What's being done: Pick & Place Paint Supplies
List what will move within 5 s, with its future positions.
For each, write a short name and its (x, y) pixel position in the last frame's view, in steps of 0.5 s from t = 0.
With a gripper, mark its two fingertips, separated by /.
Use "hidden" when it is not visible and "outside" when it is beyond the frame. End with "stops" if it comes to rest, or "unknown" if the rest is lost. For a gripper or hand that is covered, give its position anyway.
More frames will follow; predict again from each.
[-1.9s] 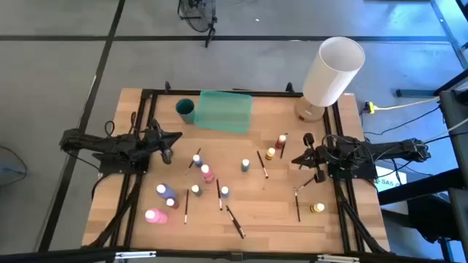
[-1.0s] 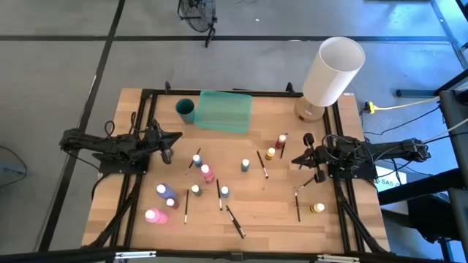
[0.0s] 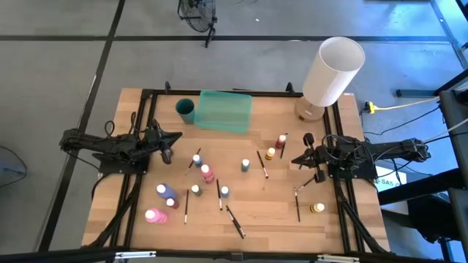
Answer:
robot's left gripper: (183, 134)/(183, 134) (183, 134)/(183, 134) (183, 134)/(183, 134) (183, 134)/(183, 134) (183, 134)/(183, 134) (183, 134)/(183, 134) (183, 134)/(183, 134) (179, 128)/(179, 128) (150, 111)/(150, 111) (157, 113)/(157, 113) (152, 103)/(152, 103)
robot's right gripper: (292, 162)/(292, 162) (292, 162)/(292, 162) (292, 162)/(292, 162) (292, 162)/(292, 162) (292, 162)/(292, 162) (293, 162)/(293, 162) (295, 159)/(295, 159) (294, 155)/(294, 154) (294, 163)/(294, 163) (292, 157)/(292, 157) (294, 138)/(294, 137)

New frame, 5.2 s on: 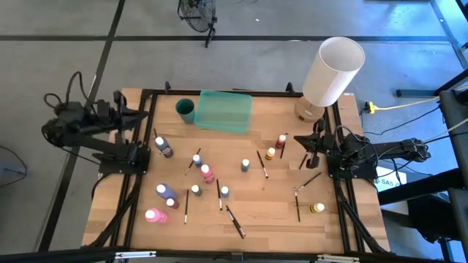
robot's left gripper: (150, 114)/(150, 114) (149, 119)/(151, 125) (157, 129)/(160, 139) (153, 133)/(155, 142) (152, 131)/(155, 140) (153, 130)/(160, 137) (154, 135)/(160, 142) stops
robot's right gripper: (294, 138)/(294, 138) (296, 136)/(296, 136) (296, 132)/(296, 132) stops

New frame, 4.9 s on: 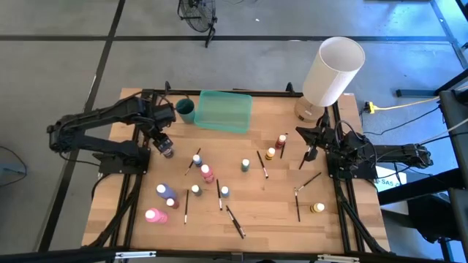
black paint bottle with white cap: (164, 147) (164, 147) (164, 147) (164, 145) (165, 144) (173, 141) (195, 124) (204, 111) (206, 101) (207, 91) (207, 92)
robot's left gripper: (157, 136)/(163, 143) (157, 137)/(163, 143) (157, 139)/(162, 146) (157, 138)/(161, 143) (159, 141)/(161, 146) (163, 137)/(165, 142) (187, 118)/(189, 124) (205, 91)/(206, 97) (205, 81)/(207, 86) (202, 82)/(205, 86) (203, 85)/(206, 90)

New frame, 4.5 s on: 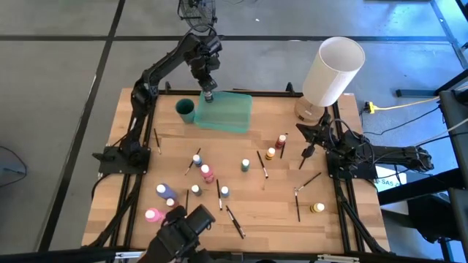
robot's left gripper: (202, 82)/(205, 86) (203, 85)/(206, 90) (201, 85)/(204, 90) (204, 77)/(208, 83) (207, 84)/(211, 90) (193, 101)/(194, 110) (184, 119)/(184, 128) (172, 133)/(173, 142) (187, 143)/(188, 152) (194, 155)/(193, 164) (192, 156)/(192, 165)
robot's right gripper: (296, 125)/(296, 125) (296, 125)/(296, 125) (296, 125)/(296, 125) (296, 126)/(296, 126) (293, 136)/(293, 136) (292, 142)/(293, 133) (288, 162)/(285, 151) (278, 164)/(278, 152) (272, 173)/(279, 165) (269, 172)/(277, 166) (267, 175)/(275, 169)

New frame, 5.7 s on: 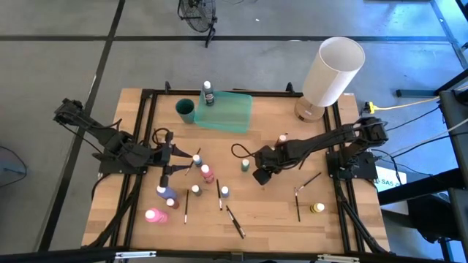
black-handled paintbrush: hidden hidden hidden hidden hidden hidden hidden (252, 156) (238, 142) (226, 141) (216, 141)
robot's left gripper: (193, 158)/(192, 166) (192, 158)/(191, 167) (192, 159)/(191, 168) (192, 160)/(191, 168) (192, 160)/(191, 168) (192, 160)/(191, 168) (192, 160)/(191, 168) (191, 160)/(190, 168) (195, 161)/(194, 169) (200, 145)/(201, 153) (203, 143)/(202, 145)
robot's right gripper: (262, 176)/(269, 170) (261, 178)/(268, 172) (267, 176)/(275, 170) (269, 174)/(274, 170) (271, 174)/(272, 172) (269, 174)/(270, 174) (268, 172)/(268, 172) (269, 165)/(269, 165) (249, 153)/(249, 153) (229, 150)/(229, 150) (228, 148)/(228, 148)

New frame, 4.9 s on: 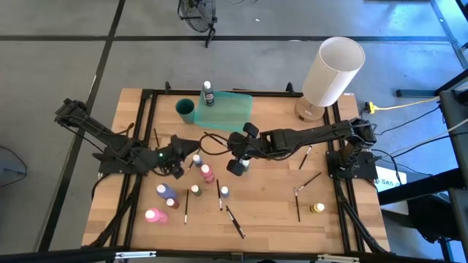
black-handled paintbrush: (216, 140) (213, 142) (212, 142) (212, 142) (212, 142) (211, 138) (210, 134) (209, 130) (194, 119) (179, 107) (167, 98)
robot's left gripper: (202, 143)/(201, 146) (211, 140)/(209, 142) (212, 143)/(211, 145) (210, 143)/(208, 145) (212, 137)/(210, 139) (211, 136)/(211, 137) (210, 138)/(209, 138) (201, 125)/(201, 126) (194, 119)/(194, 120) (178, 104)/(179, 105) (174, 99)/(175, 100)
robot's right gripper: (229, 148)/(229, 148) (226, 150)/(226, 150) (226, 150)/(226, 150) (226, 150)/(226, 150) (226, 150)/(226, 150) (226, 150)/(226, 150) (226, 151)/(227, 150) (232, 156)/(234, 150) (239, 157)/(241, 152) (240, 155)/(242, 150) (237, 153)/(239, 148)

